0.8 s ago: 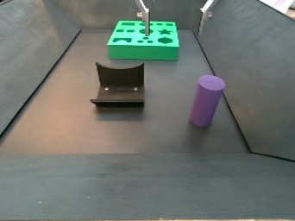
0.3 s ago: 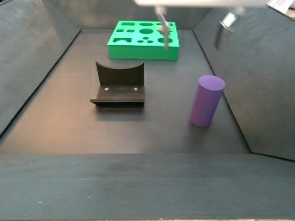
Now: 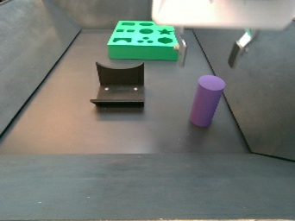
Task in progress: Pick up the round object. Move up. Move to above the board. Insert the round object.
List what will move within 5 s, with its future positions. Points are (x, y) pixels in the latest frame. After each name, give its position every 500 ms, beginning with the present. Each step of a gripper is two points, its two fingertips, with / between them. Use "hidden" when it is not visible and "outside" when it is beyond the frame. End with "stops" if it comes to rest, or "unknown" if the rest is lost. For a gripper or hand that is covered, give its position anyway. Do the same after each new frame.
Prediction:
purple cylinder: (207, 101) (207, 101) (202, 101) (202, 101) (202, 101) (201, 78) (200, 50) (199, 27) hidden hidden hidden
gripper: (184, 65)/(227, 66) (183, 89)/(222, 89) (192, 95)/(209, 95) (192, 95)/(210, 95) (193, 95)/(210, 95) (197, 77)/(215, 77) (190, 45)/(210, 47) (186, 10)/(205, 11) outside outside outside

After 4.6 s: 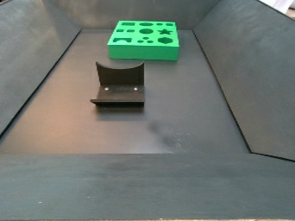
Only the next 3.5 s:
purple cylinder: hidden hidden hidden hidden (153, 1) (149, 5) (146, 13) (146, 19)
gripper: outside outside outside outside outside outside (139, 6)/(150, 6) (140, 18)/(150, 18)

